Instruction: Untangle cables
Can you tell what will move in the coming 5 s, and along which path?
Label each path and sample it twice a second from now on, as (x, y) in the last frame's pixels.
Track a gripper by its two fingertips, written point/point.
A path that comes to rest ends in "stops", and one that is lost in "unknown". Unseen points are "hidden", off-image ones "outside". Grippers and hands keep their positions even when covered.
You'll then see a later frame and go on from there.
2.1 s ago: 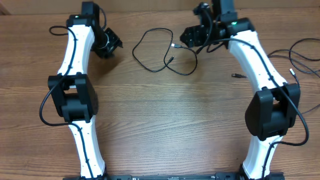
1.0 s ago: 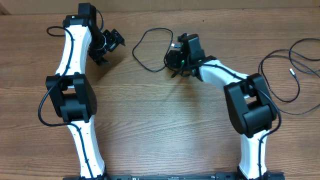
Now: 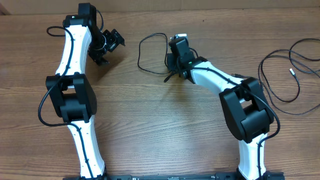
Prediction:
short black USB cable: (167, 55) (169, 55) (170, 55) (170, 55) (170, 55) (172, 58) (173, 61) stops
robot's right gripper: (178, 56)/(178, 56) (182, 53)/(197, 53) (174, 57)/(188, 49) (175, 69)/(180, 59) (174, 75)/(177, 68) (178, 82)/(180, 79) (172, 85)/(175, 77) (162, 79)/(167, 64) (145, 85)/(151, 70) (142, 87)/(150, 70) (142, 87)/(150, 70)

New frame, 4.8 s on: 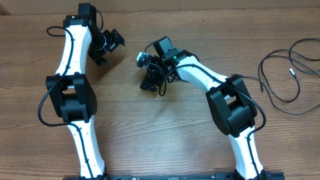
short black USB cable: (173, 61) (169, 64) (167, 67) (166, 67) (167, 66) (169, 62) (169, 60) (170, 60) (170, 59) (172, 62) (173, 64)
robot's right gripper: (142, 87)/(150, 70) (142, 91)/(149, 74) (141, 88)/(141, 87) (143, 88)/(145, 84) (150, 83)/(157, 69) (162, 78)/(171, 63) (170, 78)/(180, 65) (168, 76)/(179, 61) (167, 76)/(172, 69) (175, 83)/(180, 77) (176, 83)/(179, 79)

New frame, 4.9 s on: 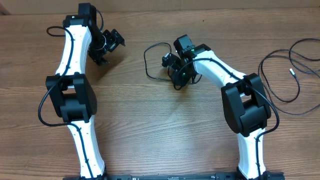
short black USB cable: (174, 64) (173, 64) (170, 66) (173, 68) (177, 69) (180, 70) (183, 70) (183, 70) (186, 71) (190, 72) (192, 76)
robot's right gripper: (176, 83)/(179, 79) (173, 84)/(176, 79) (168, 86)/(170, 82) (171, 86)/(171, 86) (173, 69)/(173, 69) (188, 60)/(188, 60) (187, 84)/(191, 76) (178, 80)/(190, 67) (181, 89)/(188, 82) (188, 90)/(188, 90) (187, 96)/(187, 96)

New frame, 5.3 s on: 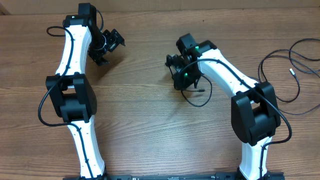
short black USB cable: (191, 79) (202, 78) (213, 78) (218, 78) (219, 78) (217, 78) (216, 76) (214, 60) stops
robot's right gripper: (178, 85)/(178, 85) (194, 87)/(194, 87) (212, 81)/(212, 81) (217, 81)/(228, 77) (215, 78)/(228, 72) (216, 78)/(219, 77) (217, 78)/(217, 78) (221, 49)/(221, 49) (256, 34)/(260, 34) (219, 55)/(236, 49) (212, 70)/(226, 62)

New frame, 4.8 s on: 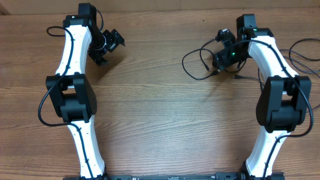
short black USB cable: (214, 58) (213, 59) (210, 60) (201, 64) (198, 64) (194, 64) (193, 64) (190, 65) (188, 67) (190, 66) (195, 62)
robot's right gripper: (215, 66)/(229, 58) (206, 74)/(218, 66) (204, 76)/(214, 69) (199, 79)/(204, 74) (204, 80)/(206, 79) (207, 79)/(207, 79) (193, 75)/(199, 71) (187, 80)/(194, 73) (191, 76)/(191, 76) (197, 73)/(197, 73) (237, 33)/(238, 33)

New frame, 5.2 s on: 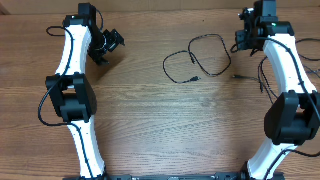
short black USB cable: (197, 60) (197, 60) (197, 60) (199, 58) (185, 59) (178, 59) (169, 59) (179, 55) (212, 48) (245, 50) (242, 56)
robot's right gripper: (237, 43)/(246, 42) (207, 64)/(217, 60) (207, 74)/(212, 70) (208, 71)/(208, 71) (192, 70)/(192, 70) (183, 69)/(183, 69) (172, 71)/(172, 71) (185, 68)/(185, 68) (229, 42)/(229, 42) (253, 49)/(278, 52) (249, 43)/(273, 48)

